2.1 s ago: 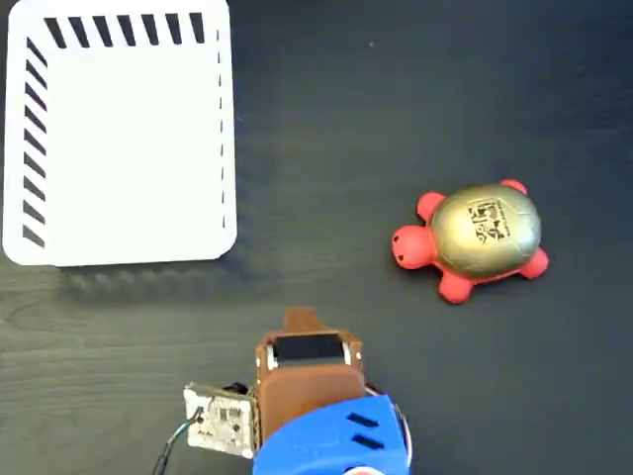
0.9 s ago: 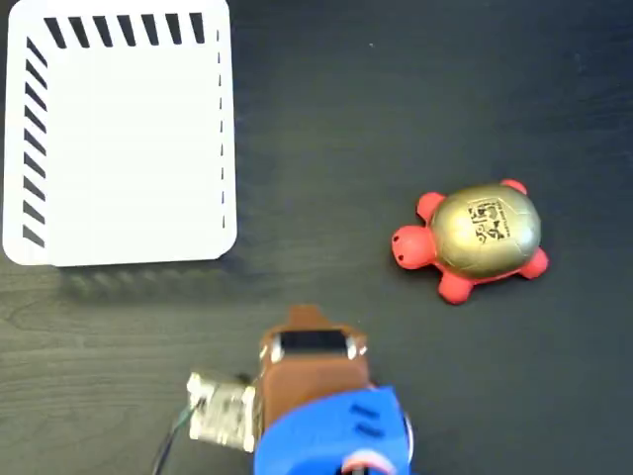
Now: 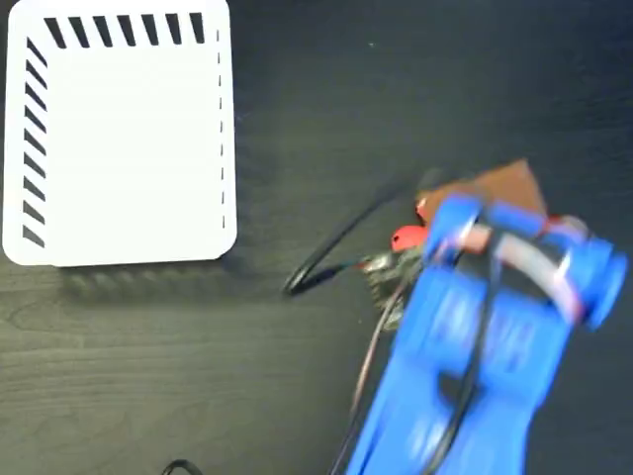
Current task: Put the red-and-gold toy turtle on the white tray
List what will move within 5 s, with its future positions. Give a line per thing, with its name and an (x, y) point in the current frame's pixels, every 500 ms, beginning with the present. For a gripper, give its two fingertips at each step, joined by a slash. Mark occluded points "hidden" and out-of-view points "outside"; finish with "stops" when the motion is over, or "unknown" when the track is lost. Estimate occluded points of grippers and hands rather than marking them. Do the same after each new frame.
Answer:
red-and-gold toy turtle: (473, 238) (473, 238) (473, 238) (473, 238) (473, 238) (473, 238) (473, 239) (477, 241) (477, 203) (434, 126) (295, 106)
brown robot gripper: (465, 203)/(462, 214) (473, 166)/(475, 229) (480, 135)/(485, 244) (478, 145)/(481, 260) (475, 162)/(476, 273) (471, 172)/(472, 279) (469, 180)/(469, 278) (472, 191)/(470, 278) (477, 156)/(473, 242) (440, 81)/(436, 167) (300, 60)/(305, 147)

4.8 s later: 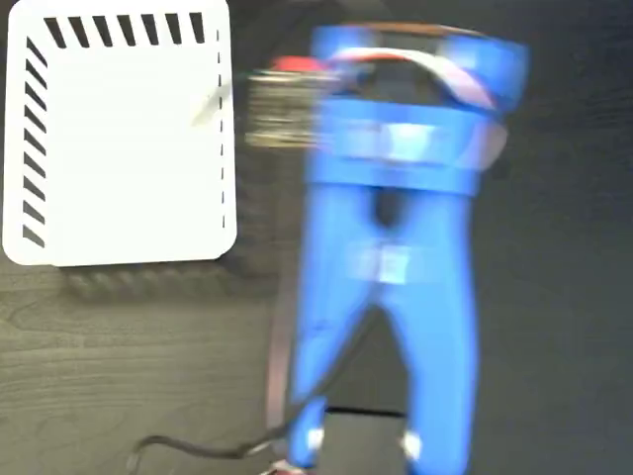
red-and-gold toy turtle: (368, 105) (186, 109) (135, 123) (113, 129) (111, 121) (114, 116) (123, 119) (133, 121) stops
brown robot gripper: (376, 59)/(377, 146) (185, 62)/(197, 147) (132, 78)/(147, 162) (109, 84)/(125, 167) (105, 70)/(124, 163) (106, 52)/(127, 159) (115, 49)/(137, 145) (125, 45)/(147, 132) (216, 123)/(227, 168) (284, 251)/(287, 265) (298, 298)/(299, 309)

